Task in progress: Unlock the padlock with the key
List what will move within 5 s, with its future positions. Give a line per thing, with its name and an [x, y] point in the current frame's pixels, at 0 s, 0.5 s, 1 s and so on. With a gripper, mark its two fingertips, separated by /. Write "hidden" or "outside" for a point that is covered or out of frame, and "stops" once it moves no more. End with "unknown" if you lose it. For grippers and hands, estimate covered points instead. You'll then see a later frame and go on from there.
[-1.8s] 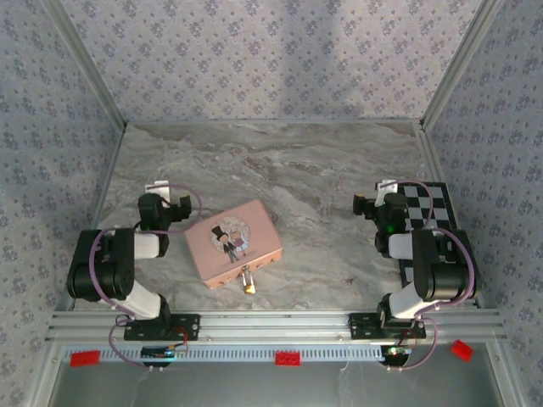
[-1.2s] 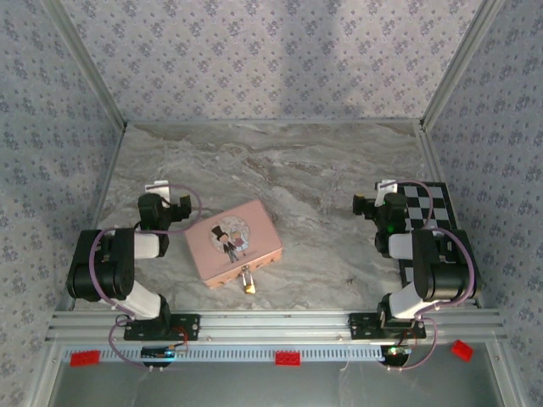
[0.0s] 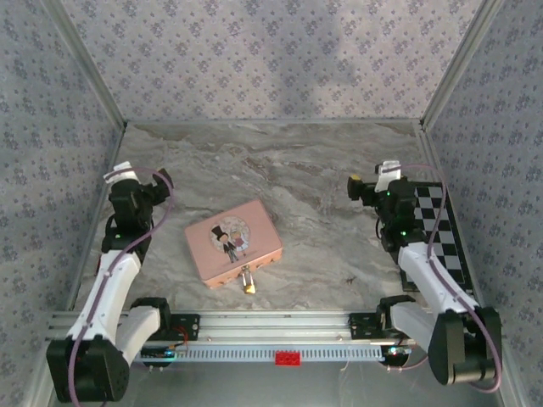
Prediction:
robot's left gripper: [129, 186]/[158, 172] [132, 208]/[157, 191] [182, 221]/[206, 213] [200, 229]/[228, 226] [202, 232]/[229, 228] [205, 231]/[232, 227] [205, 230]/[231, 226] [204, 230]/[231, 226] [204, 230]/[231, 225] [203, 229]/[230, 224] [211, 225]/[235, 219]
robot's right gripper: [355, 176]/[387, 175] [369, 179]/[397, 191] [331, 201]/[362, 204] [322, 217]/[353, 219] [317, 240]/[345, 242] [338, 272]/[357, 278] [344, 278]/[354, 282] [346, 280]/[352, 282] [348, 280]/[349, 280] [331, 256]/[331, 256] [279, 242]/[280, 242]

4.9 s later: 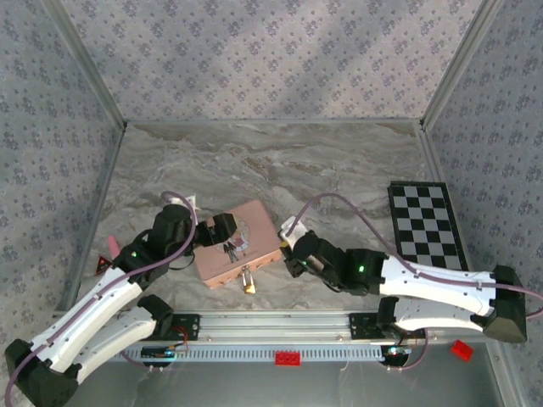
small metal key: hidden [259, 232] [256, 233] [254, 234] [253, 233] [254, 228] hidden hidden [247, 209] [252, 208] [253, 208]
robot's left gripper: [208, 226]/[233, 220] [227, 223]/[245, 219] [239, 222]/[252, 220] [248, 225]/[257, 224] [253, 226]/[255, 226] [253, 221]/[254, 221] [228, 198]/[229, 197] [229, 206]/[229, 206] [240, 205]/[240, 205] [249, 204]/[250, 204] [251, 204]/[251, 204]
robot's right gripper: [285, 243]/[285, 243] [266, 237]/[266, 237] [258, 240]/[258, 240] [255, 240]/[255, 239] [255, 239]/[255, 239] [256, 239]/[262, 231] [271, 224]/[284, 218] [277, 216]/[291, 219] [261, 212]/[270, 218] [253, 210]/[258, 215] [253, 210]/[256, 213]

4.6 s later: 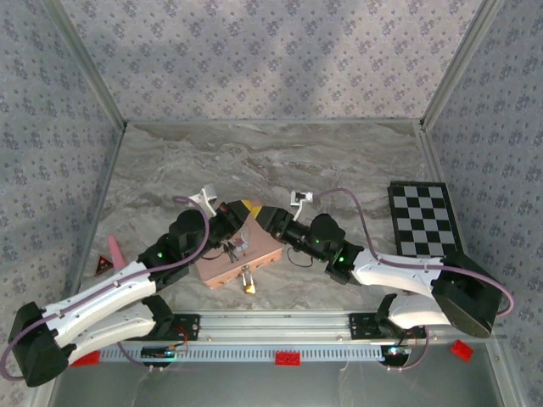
pink tin box: [233, 243] [233, 243] [233, 243] [233, 243] [233, 243] [233, 243] [233, 243] [234, 240] [239, 223] [241, 211] [241, 210]
brass padlock: [249, 286] [249, 286] [249, 286] [249, 286] [249, 286] [249, 286] [249, 286] [249, 283] [250, 267] [248, 252] [247, 250]
small metal key: [253, 208] [253, 208] [253, 209] [261, 206] [271, 207] [282, 216] [290, 221] [296, 225] stops
robot's left gripper: [250, 204]/[250, 204] [251, 204]/[251, 204] [250, 205]/[250, 205] [244, 211]/[249, 206] [214, 220]/[231, 208] [200, 229]/[225, 222] [207, 270]/[234, 271] [220, 282]/[245, 282] [226, 260]/[249, 256] [224, 240]/[245, 237] [232, 246]/[251, 243]
robot's right gripper: [253, 210]/[257, 215] [253, 210]/[256, 212] [255, 211]/[256, 212] [255, 212]/[256, 212] [277, 209]/[277, 209] [287, 217]/[287, 217] [298, 220]/[298, 220] [301, 224]/[301, 224] stops

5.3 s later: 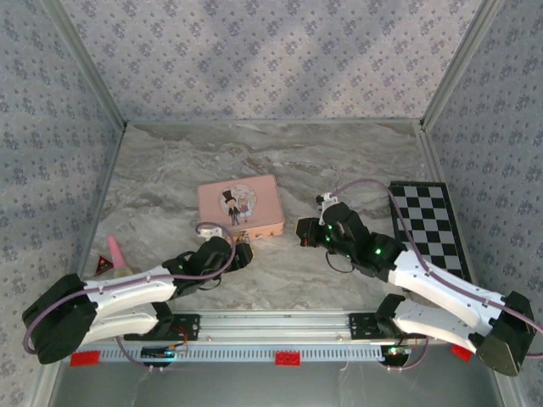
small metal key: [294, 224] [294, 224] [294, 224] [294, 225] [293, 225] [292, 226] [288, 235] [280, 252] [272, 254] [266, 247] [263, 248]
robot's left gripper: [230, 255]/[249, 249] [239, 254]/[255, 249] [241, 252]/[253, 248] [252, 248]/[260, 245] [252, 246]/[256, 245] [251, 246]/[253, 245] [250, 242]/[252, 242] [252, 241]/[255, 240] [254, 239]/[255, 238] [251, 237]/[252, 236] [247, 236]/[249, 235]
robot's right gripper: [298, 224]/[298, 224] [298, 224]/[298, 224] [298, 224]/[298, 224] [298, 226]/[298, 226] [297, 227]/[297, 227] [296, 228]/[296, 228] [293, 236]/[293, 236] [283, 256]/[283, 257] [274, 254]/[274, 255] [269, 249]/[269, 249] [268, 248]/[268, 248]

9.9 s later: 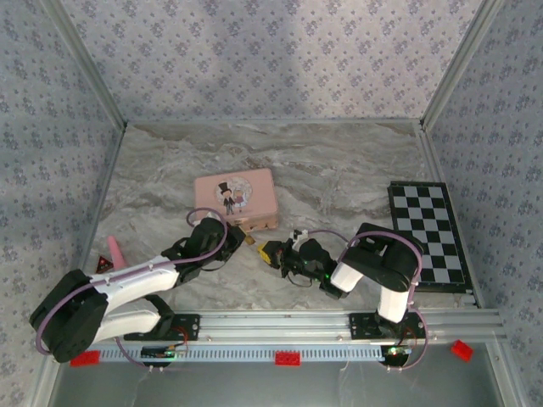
robot's left gripper: [244, 233]/[245, 233] [244, 233]/[244, 233] [244, 231]/[244, 230] [244, 230]/[244, 230] [244, 228]/[244, 227] [242, 231]/[242, 230] [239, 238]/[241, 234] [240, 241]/[243, 236] [238, 240]/[244, 232] [239, 246]/[245, 236] [241, 239]/[246, 232]

